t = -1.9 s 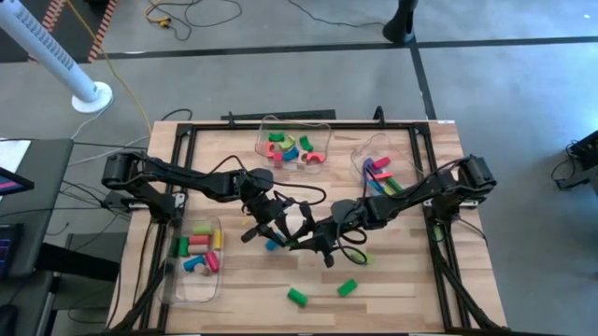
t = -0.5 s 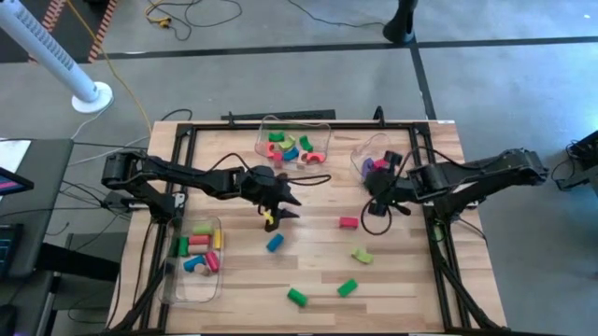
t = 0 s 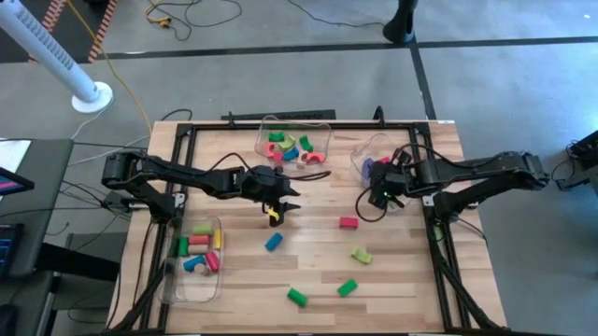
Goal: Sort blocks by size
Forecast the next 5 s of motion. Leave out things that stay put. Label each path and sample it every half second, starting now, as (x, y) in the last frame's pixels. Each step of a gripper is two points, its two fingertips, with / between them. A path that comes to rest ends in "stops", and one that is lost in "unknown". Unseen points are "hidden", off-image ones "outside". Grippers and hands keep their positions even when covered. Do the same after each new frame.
robot's right gripper: (374, 177)/(377, 171) (376, 177)/(379, 172) (380, 178)/(384, 174) (381, 182)/(386, 176) (377, 178)/(386, 169) (363, 183)/(370, 171) (358, 229)/(359, 214) (352, 259)/(350, 244) (357, 241)/(358, 228) (349, 229)/(350, 216) (352, 232)/(353, 220)

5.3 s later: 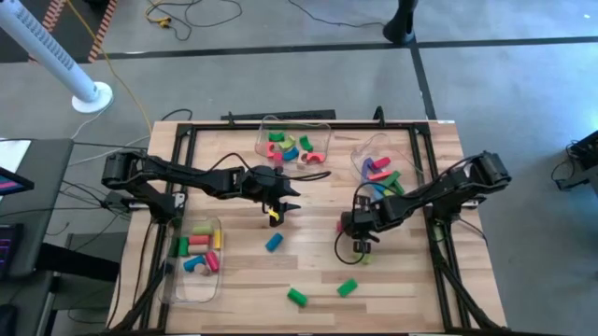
red arch block: (345, 226) (337, 227) (325, 224) (313, 221) (310, 219) (311, 215) (309, 206) (307, 206) (306, 209) (306, 211) (300, 187)
robot's left gripper: (300, 196)/(300, 206) (300, 196)/(300, 206) (300, 196)/(301, 206) (307, 201)/(306, 212) (308, 204)/(307, 215) (308, 200)/(307, 212) (306, 206)/(305, 219) (306, 204)/(306, 217) (305, 202)/(305, 219) (305, 206)/(305, 214) (300, 190)/(300, 198)
robot's right gripper: (349, 233)/(349, 223) (341, 234)/(341, 225) (327, 237)/(325, 227) (315, 229)/(314, 218) (315, 222)/(314, 212) (316, 219)/(316, 209) (312, 213)/(313, 203) (310, 218)/(310, 208) (309, 218)/(309, 208) (309, 219)/(309, 208) (318, 218)/(319, 203)

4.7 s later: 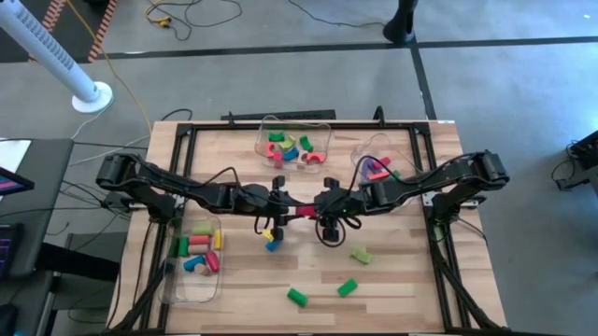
red arch block: (306, 211) (296, 172) (276, 134) hidden (276, 147) stops
robot's left gripper: (304, 205)/(304, 214) (293, 165)/(295, 173) (273, 132)/(277, 137) (278, 132)/(284, 141) (280, 152)/(284, 162) (276, 202)/(276, 215) (262, 221)/(264, 233) (255, 231)/(257, 244) stops
robot's right gripper: (310, 219)/(310, 207) (326, 216)/(328, 201) (333, 231)/(334, 215) (335, 238)/(335, 223) (332, 247)/(331, 231) (328, 244)/(326, 228) (312, 249)/(309, 233) (298, 260)/(293, 245) (302, 287)/(299, 270) (294, 300)/(293, 284) (298, 305)/(299, 290)

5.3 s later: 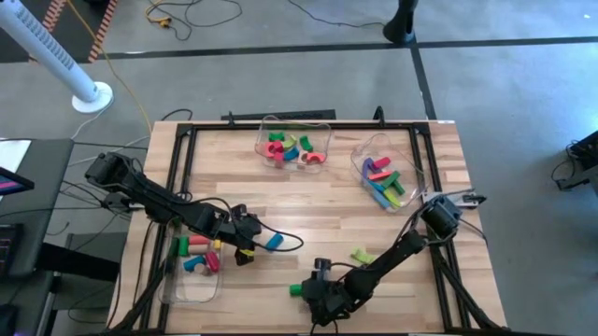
green cylinder block: (299, 290) (298, 287) (298, 273) (297, 260) (294, 253) (290, 249) (289, 249) (287, 249) (273, 242) (227, 216) (213, 227)
robot's left gripper: (258, 231)/(260, 245) (258, 231)/(260, 245) (268, 235)/(268, 249) (287, 247)/(284, 261) (289, 242)/(288, 255) (289, 243)/(288, 255) (288, 248)/(287, 255) (288, 250)/(287, 257) (273, 238)/(272, 246) (225, 214)/(226, 221) (211, 228)/(213, 235)
robot's right gripper: (305, 295)/(306, 281) (303, 289)/(304, 279) (303, 284)/(304, 273) (303, 264)/(304, 253) (300, 257)/(301, 246) (294, 252)/(295, 241) (294, 251)/(295, 240) (294, 253)/(295, 240) (302, 249)/(304, 233) (314, 243)/(317, 228) (323, 244)/(326, 230)

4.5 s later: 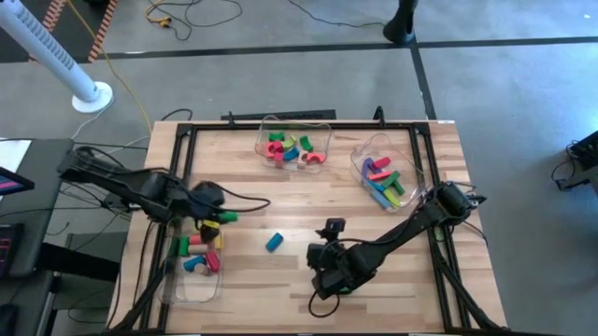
green cylinder block: (227, 216) (213, 227) (199, 238) hidden (208, 233) hidden hidden hidden hidden hidden hidden
green cylinder block: (347, 287) hidden hidden hidden (347, 287) (346, 287) (345, 286) (343, 286) (335, 283) (330, 281) (330, 281)
robot's left gripper: (225, 214)/(226, 221) (211, 228)/(213, 235) (195, 236)/(196, 243) (193, 230)/(196, 240) (200, 225)/(203, 240) (228, 232)/(229, 249) (252, 244)/(251, 261) (270, 251)/(267, 267) (274, 251)/(270, 267) (280, 254)/(276, 270) (307, 264)/(302, 280)
robot's right gripper: (314, 243)/(317, 228) (323, 244)/(326, 230) (331, 248)/(333, 233) (335, 251)/(337, 237) (342, 256)/(344, 241) (350, 257)/(352, 242) (356, 279)/(358, 264) (350, 291)/(348, 276) (346, 294)/(344, 279) (350, 287)/(349, 275) (359, 286)/(360, 274)

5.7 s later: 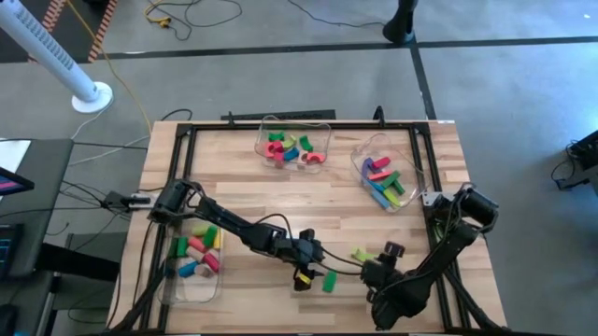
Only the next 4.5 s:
green cylinder block: (330, 281) (330, 281) (330, 281) (330, 281) (330, 281) (330, 281) (330, 281) (330, 281) (322, 268) (316, 255)
lime green arch block: (363, 256) (361, 256) (360, 255) (359, 255) (358, 255) (355, 264) (351, 277) (344, 296) (330, 279) (318, 265)
robot's left gripper: (324, 261)/(323, 276) (322, 261)/(320, 276) (322, 257)/(321, 272) (322, 258)/(320, 273) (322, 259)/(320, 274) (318, 258)/(316, 273) (316, 257)/(314, 272) (313, 255)/(311, 270) (312, 250)/(310, 265) (309, 247)/(306, 263)
robot's right gripper: (371, 265)/(375, 254) (369, 263)/(377, 248) (363, 264)/(371, 249) (359, 266)/(368, 252) (354, 263)/(363, 250) (354, 261)/(359, 252) (356, 288)/(359, 278) (348, 304)/(349, 293) (330, 274)/(331, 264) (324, 268)/(324, 258)

